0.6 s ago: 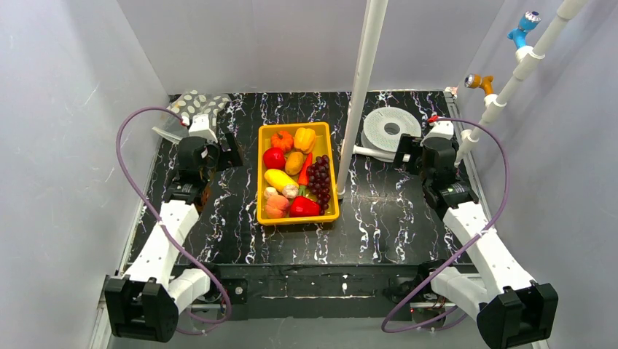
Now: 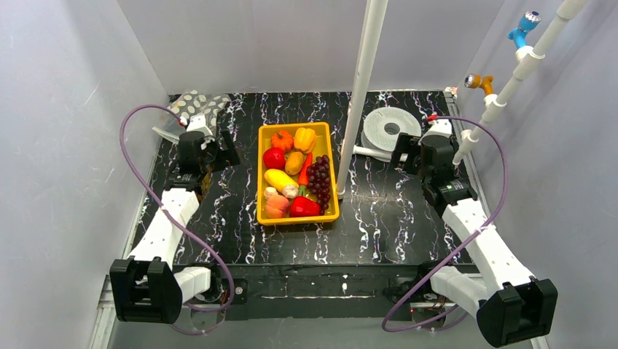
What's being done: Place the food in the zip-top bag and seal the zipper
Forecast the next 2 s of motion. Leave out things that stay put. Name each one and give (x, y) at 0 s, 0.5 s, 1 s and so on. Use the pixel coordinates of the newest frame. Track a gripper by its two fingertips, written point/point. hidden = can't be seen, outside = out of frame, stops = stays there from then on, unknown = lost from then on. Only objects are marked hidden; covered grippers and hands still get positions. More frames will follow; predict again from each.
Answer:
robot's left gripper: (212, 155)/(238, 148) (209, 160)/(230, 147) (199, 161)/(207, 140) (189, 160)/(194, 141) (185, 141)/(188, 129)
robot's right gripper: (394, 152)/(423, 157) (377, 166)/(403, 168) (373, 166)/(397, 167) stops

